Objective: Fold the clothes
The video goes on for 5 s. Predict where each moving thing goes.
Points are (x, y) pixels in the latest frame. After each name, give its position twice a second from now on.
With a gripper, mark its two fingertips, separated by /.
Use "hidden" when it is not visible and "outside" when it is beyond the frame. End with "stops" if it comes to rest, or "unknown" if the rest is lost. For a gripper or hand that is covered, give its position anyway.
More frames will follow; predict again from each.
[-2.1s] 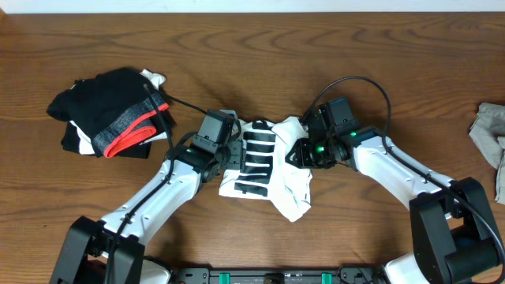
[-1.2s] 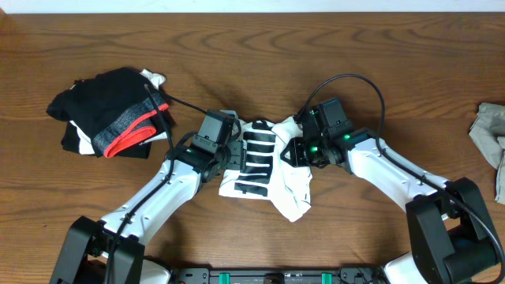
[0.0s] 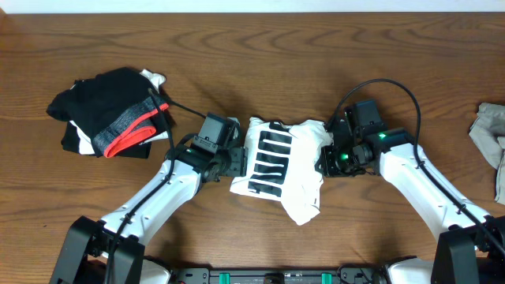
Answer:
robot's left gripper: (226, 156)/(248, 160) (234, 164)/(254, 168) (242, 173)/(253, 177) (244, 174)/(252, 176) (244, 174)/(253, 177) (245, 135)/(264, 142) (244, 140)/(262, 147) stops
robot's right gripper: (315, 168)/(321, 168) (306, 177)/(314, 177) (299, 183)/(302, 183) (320, 172)/(320, 172) (334, 172)/(345, 173) (331, 141)/(339, 143) (324, 130)/(328, 132) (335, 119)/(337, 120) (334, 130)/(341, 131) (335, 136)/(346, 135) (338, 125)/(343, 125)

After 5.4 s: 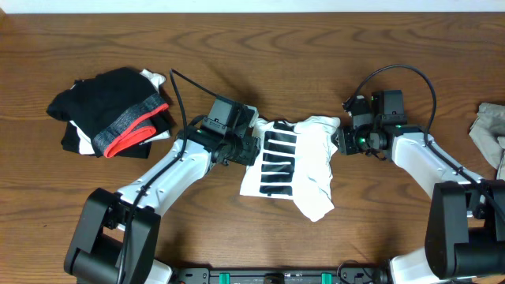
white shirt with black print: (294, 163) (294, 163) (295, 160) (296, 159) (296, 159) (296, 159) (295, 161) (299, 166) (302, 166) (304, 161) (306, 157)
robot's left gripper: (243, 143)/(261, 150) (243, 143)/(261, 149) (242, 144)/(261, 151) (236, 140)/(265, 144) (236, 148)/(265, 142) (250, 149)/(253, 149) (257, 162)/(260, 163) (249, 153)/(256, 155) (218, 108)/(231, 110) (211, 134)/(227, 135) (208, 138)/(228, 139)
robot's right gripper: (332, 138)/(345, 136) (339, 134)/(340, 134) (343, 109)/(343, 109) (341, 119)/(364, 120) (321, 131)/(330, 132) (332, 114)/(337, 114) (309, 121)/(314, 120) (327, 152)/(329, 152) (320, 124)/(330, 124) (296, 133)/(298, 132) (311, 118)/(311, 118)

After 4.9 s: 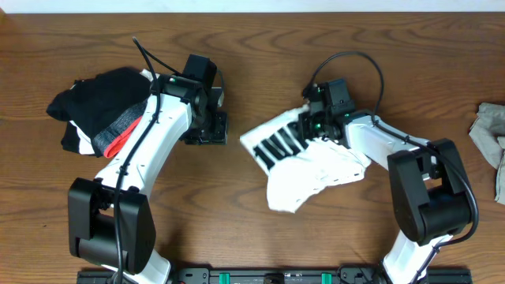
white shirt with black print: (305, 158) (311, 153) (312, 152) (312, 152) (312, 152) (314, 153) (301, 156) (249, 133) (176, 96) (125, 88) (114, 104)
robot's left gripper: (209, 138)/(227, 139) (226, 129)/(249, 125) (250, 154)/(272, 147) (257, 152)/(277, 142) (278, 154)/(296, 142) (289, 161)/(302, 154) (287, 164)/(288, 163) (243, 131)/(245, 131) (169, 75)/(171, 76) (102, 86)/(103, 86) (57, 102)/(92, 91)
robot's right gripper: (301, 123)/(301, 123) (313, 119)/(322, 120) (324, 138)/(325, 138) (310, 157)/(310, 157) (309, 157)/(309, 157) (309, 157)/(309, 157) (317, 158)/(317, 158) (341, 123)/(342, 123) (341, 128)/(341, 128) stops

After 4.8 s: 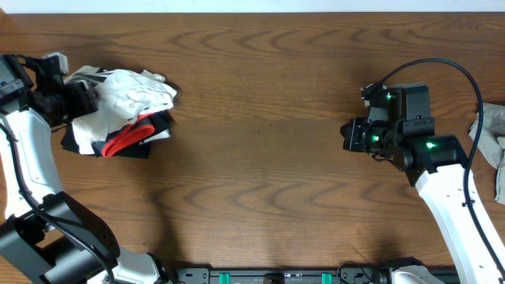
white shirt with black print: (116, 103) (112, 106) (109, 107) (106, 108) (103, 109) stops
robot's left gripper: (73, 101)/(101, 94) (26, 86)/(59, 77) (96, 101)/(97, 100) (85, 115)/(101, 108) (73, 111)/(107, 106) (92, 175)/(148, 174) (94, 171)/(149, 170) stops
robot's right gripper: (342, 129)/(342, 129) (341, 129)/(342, 129) (341, 127)/(342, 127) (341, 126)/(342, 126) (354, 91)/(356, 90) (359, 151)/(404, 131) (357, 190)/(399, 174) (369, 181)/(415, 172) (350, 184)/(389, 174) stops

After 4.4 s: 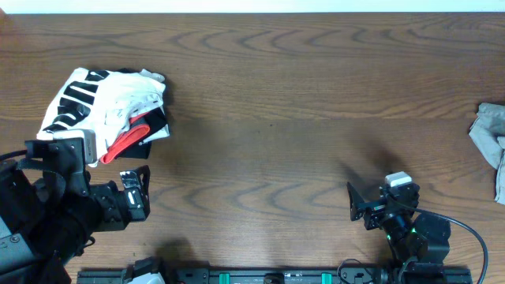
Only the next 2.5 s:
robot's left gripper: (94, 171)/(149, 170) (94, 171)/(149, 171) (103, 133)/(157, 141) (153, 166)/(194, 178) (159, 167)/(198, 179) (159, 167)/(197, 179)

